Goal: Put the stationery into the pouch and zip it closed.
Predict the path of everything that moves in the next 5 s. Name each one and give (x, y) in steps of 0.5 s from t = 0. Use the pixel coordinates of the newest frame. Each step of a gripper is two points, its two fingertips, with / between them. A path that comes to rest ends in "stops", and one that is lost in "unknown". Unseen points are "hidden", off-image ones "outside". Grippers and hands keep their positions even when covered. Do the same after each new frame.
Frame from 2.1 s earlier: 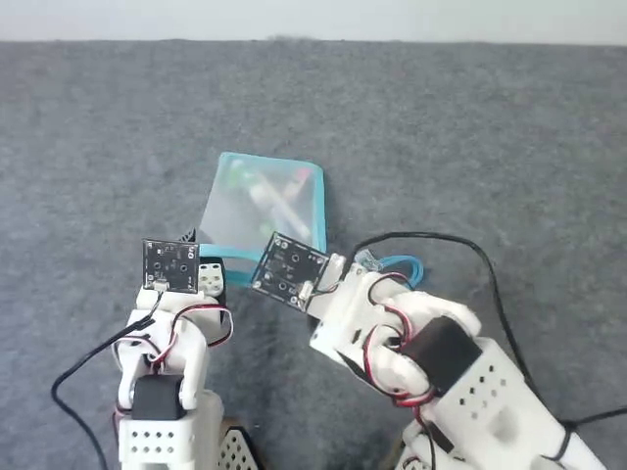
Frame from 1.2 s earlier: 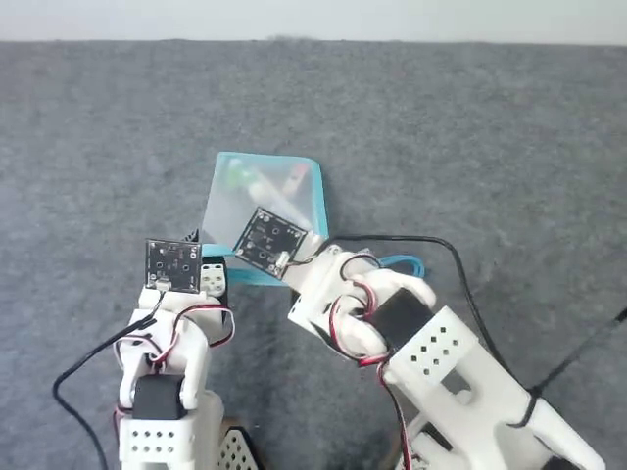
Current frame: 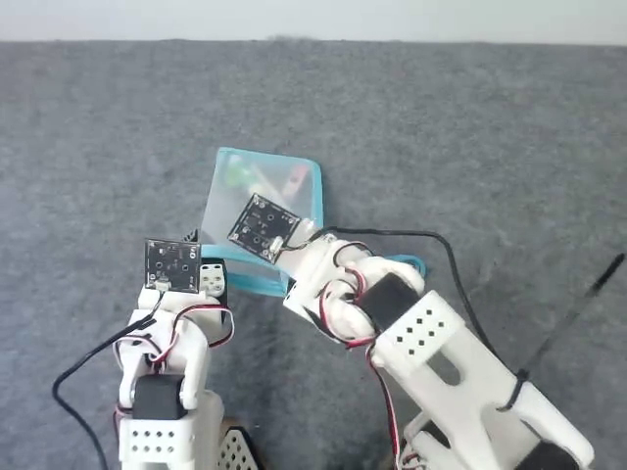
blue-trimmed mesh pouch: (263, 221) (260, 221) (252, 213) (254, 214) (256, 214) (255, 214) (252, 211) (250, 210) (250, 210) (250, 210) (242, 204)
green and white glue stick: (247, 179) (248, 175) (224, 168) (226, 170) (228, 171) (228, 172) (224, 173) (221, 173) (221, 173) (221, 173) (212, 173)
white and yellow pen: (275, 199) (273, 195) (263, 189) (265, 190) (267, 191) (267, 190) (265, 187) (263, 184) (263, 184) (263, 184) (252, 181)
pink and white eraser: (295, 181) (295, 182) (277, 168) (278, 169) (279, 170) (278, 170) (274, 169) (271, 167) (271, 167) (271, 167) (260, 163)
light blue pen: (283, 237) (277, 232) hidden hidden hidden (279, 225) (278, 226) (276, 226) (276, 226) (275, 226) hidden
green highlighter: (245, 202) (242, 198) (229, 195) (232, 196) (234, 196) (235, 197) (233, 199) (232, 200) (232, 200) (232, 200) (223, 199)
right gripper: (278, 238)/(286, 232) (259, 244)/(267, 237) (263, 213)/(271, 207) (272, 224)/(280, 217) (281, 235)/(289, 228) (288, 234)/(297, 227) (294, 218)/(303, 211) (298, 213)/(308, 207) (294, 223)/(303, 216) (284, 232)/(293, 225) (276, 215)/(285, 208)

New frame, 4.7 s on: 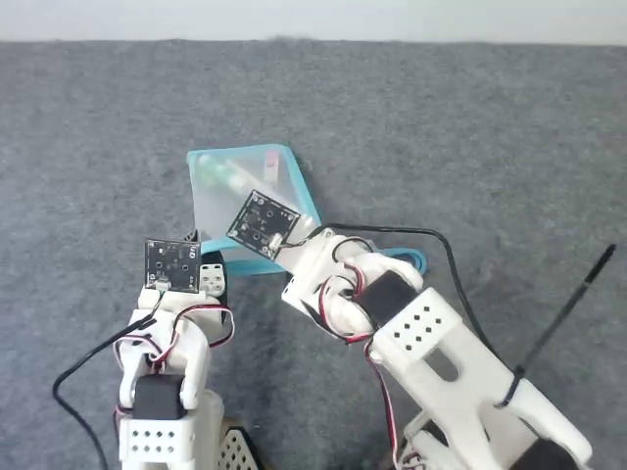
blue-trimmed mesh pouch: (250, 210) (236, 201) (245, 205) (247, 206) (244, 205) (241, 204) (238, 204) (254, 212) (270, 221) (279, 226) (279, 226)
green and white glue stick: (221, 173) (206, 172) (213, 172) (215, 172) (210, 172) (205, 172) (200, 171) (226, 175) (253, 179) (268, 181) (268, 181)
white and yellow pen: (263, 184) (245, 179) (255, 183) (257, 184) (253, 184) (249, 183) (244, 182) (265, 192) (287, 202) (300, 209) (300, 209)
pink and white eraser: (271, 167) (253, 161) (261, 163) (263, 164) (259, 163) (254, 162) (249, 162) (275, 172) (301, 183) (316, 189) (316, 189)
light blue pen: (274, 226) hidden (264, 224) (265, 224) (265, 223) (264, 222) (263, 220) (273, 230) (284, 239) (290, 245) (290, 245)
green highlighter: (232, 200) (218, 198) (221, 199) (221, 199) (219, 198) (216, 198) (213, 197) (232, 202) (252, 207) (264, 211) (264, 211)
right gripper: (278, 235)/(287, 228) (274, 202)/(284, 195) (320, 209)/(331, 202) (315, 231)/(328, 222) (307, 236)/(322, 226) (300, 235)/(319, 225) (294, 235)/(315, 223) (282, 262)/(304, 248) (270, 289)/(293, 274) (285, 290)/(316, 270) (312, 267)/(354, 242)

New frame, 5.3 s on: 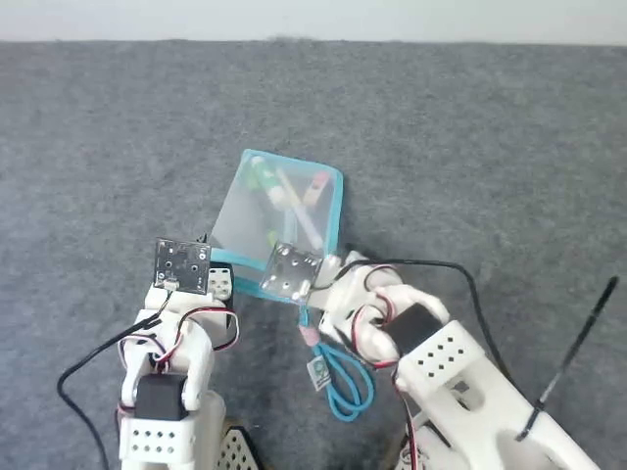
blue-trimmed mesh pouch: (279, 226) (278, 226) (275, 221) (269, 200) (266, 181) (262, 193) (257, 206) (265, 202) (277, 200) (288, 199) (294, 197)
white and yellow pen: (300, 209) (299, 209) (295, 205) (290, 199) hidden hidden hidden hidden hidden hidden hidden
pink and white eraser: (316, 189) (316, 189) (313, 188) (310, 186) hidden hidden hidden hidden (325, 185) (330, 181) hidden
light blue pen: (290, 245) (289, 245) (287, 239) (287, 215) (293, 195) (286, 208) (278, 222) (280, 220) hidden hidden hidden
green highlighter: (264, 211) (263, 211) (260, 207) (264, 193) (275, 184) (267, 199) (257, 216) hidden hidden hidden hidden
left gripper: (207, 234)/(215, 237) (206, 234)/(214, 237) (204, 233)/(212, 236) (191, 229)/(211, 231) (196, 231)/(242, 239) (236, 240)/(289, 263) (245, 242)/(278, 261) (228, 239)/(243, 244) (202, 234)/(217, 238) (181, 229)/(195, 232) (160, 228)/(175, 230)
right gripper: (302, 268)/(344, 244) (288, 270)/(327, 240) (280, 253)/(307, 229) (288, 210)/(298, 201) (297, 185)/(305, 180) (286, 195)/(294, 189) (278, 209)/(286, 203) (289, 213)/(297, 207) (302, 215)/(310, 209) (316, 212)/(323, 206) (326, 208)/(334, 203)

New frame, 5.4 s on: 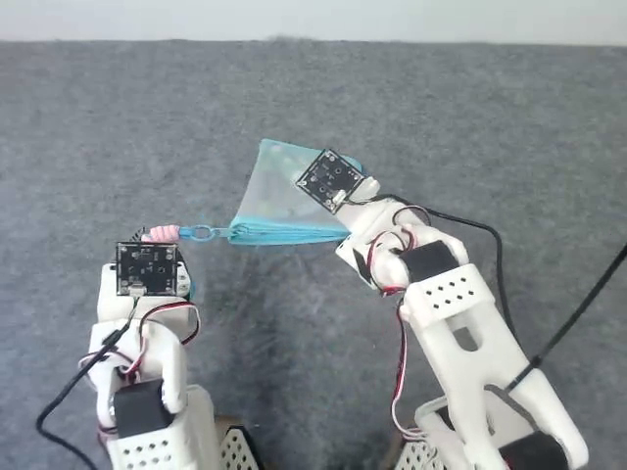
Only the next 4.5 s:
blue-trimmed mesh pouch: (300, 196) (328, 193) (356, 189) (367, 188) (368, 185) (369, 193) (369, 209) stops
green and white glue stick: hidden hidden (360, 148) (360, 148) (360, 147) (360, 154) (360, 166) stops
white and yellow pen: hidden hidden (389, 171) (389, 171) (390, 171) (390, 177) (390, 189) stops
light blue pen: hidden hidden (357, 202) (357, 202) (355, 200) (353, 212) (352, 234) stops
green highlighter: hidden hidden (336, 176) (336, 176) (336, 172) (334, 179) (331, 196) stops
left gripper: (144, 227)/(160, 228) (172, 232)/(205, 239) (200, 236)/(250, 250) (213, 237)/(246, 246) (214, 232)/(237, 238) (208, 226)/(244, 231) (198, 221)/(248, 223) (197, 214)/(250, 214) (209, 271)/(257, 273) (210, 275)/(258, 277)
right gripper: (334, 206)/(342, 200) (348, 208)/(357, 203) (363, 211)/(371, 206) (368, 212)/(377, 208) (377, 209)/(388, 203) (390, 227)/(402, 221) (401, 261)/(414, 256) (433, 269)/(446, 265) (432, 279)/(444, 275) (431, 293)/(443, 289)

